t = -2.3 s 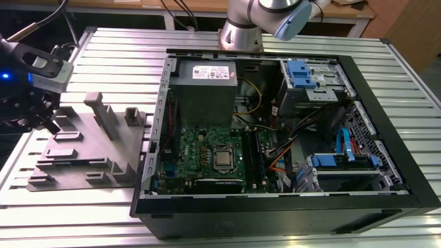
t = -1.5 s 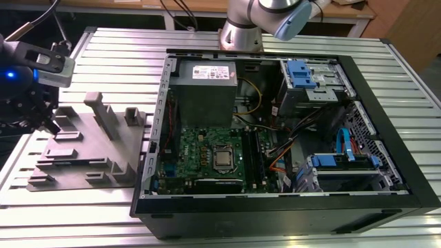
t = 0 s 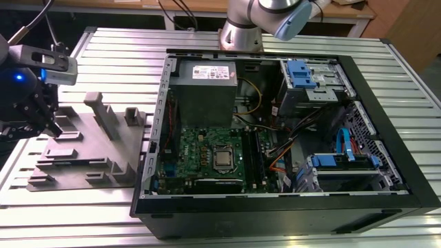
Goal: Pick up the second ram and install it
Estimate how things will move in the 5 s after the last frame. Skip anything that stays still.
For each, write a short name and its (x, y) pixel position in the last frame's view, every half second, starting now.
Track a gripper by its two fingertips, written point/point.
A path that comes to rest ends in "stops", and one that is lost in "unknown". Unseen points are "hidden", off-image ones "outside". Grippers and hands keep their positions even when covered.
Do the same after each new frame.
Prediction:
gripper: (57, 143)/(57, 143) (59, 145)/(59, 145) (60, 145)/(60, 145) (60, 146)/(60, 146) (61, 147)/(61, 147) (62, 148)/(62, 148) (63, 148)/(63, 148) (64, 150)/(64, 150) (66, 152)/(66, 152) (65, 153)/(65, 153) (64, 155)/(64, 155)

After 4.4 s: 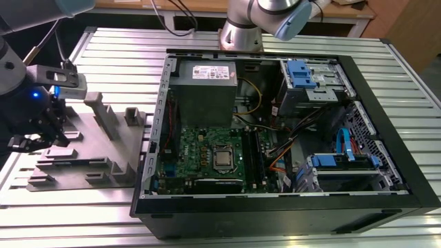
gripper: (66, 153)/(66, 153) (64, 155)/(64, 155) (64, 156)/(64, 156) (65, 158)/(65, 158) (65, 160)/(65, 160) (65, 163)/(65, 163) (66, 164)/(66, 164) (67, 165)/(67, 165) (67, 165)/(67, 165) (69, 161)/(66, 169) (70, 160)/(66, 171)

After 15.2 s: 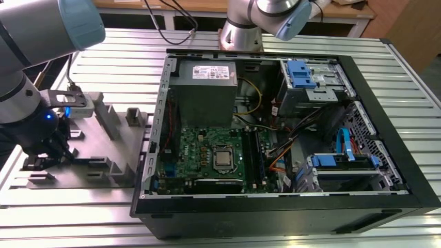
RAM stick: (72, 162) (71, 162) (71, 162) (70, 161) (69, 160) (68, 158) (66, 156) (64, 154) (62, 152) (60, 149) (58, 147)
gripper: (71, 168)/(71, 168) (71, 168)/(71, 168) (71, 168)/(71, 168) (70, 168)/(70, 168) (69, 167)/(69, 167) (67, 165)/(67, 165) (65, 163)/(65, 163) (63, 161)/(63, 161) (60, 158)/(60, 158) (58, 156)/(58, 156) (56, 154)/(56, 154)

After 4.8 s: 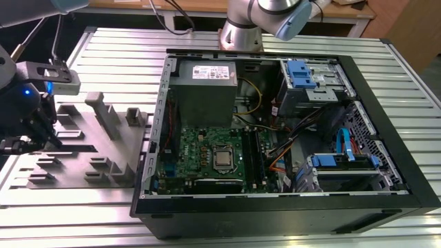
RAM stick: (59, 148) (57, 146) (55, 143) (52, 141) (50, 138) (48, 135) (45, 133) (42, 129) (39, 125) (36, 122) (32, 118)
gripper: (57, 155)/(57, 155) (55, 153)/(55, 153) (52, 151)/(52, 151) (50, 148)/(50, 148) (48, 146)/(48, 146) (45, 143)/(45, 143) (42, 140)/(42, 140) (38, 137)/(38, 137) (35, 133)/(35, 133) (32, 130)/(32, 130) (28, 126)/(28, 126)

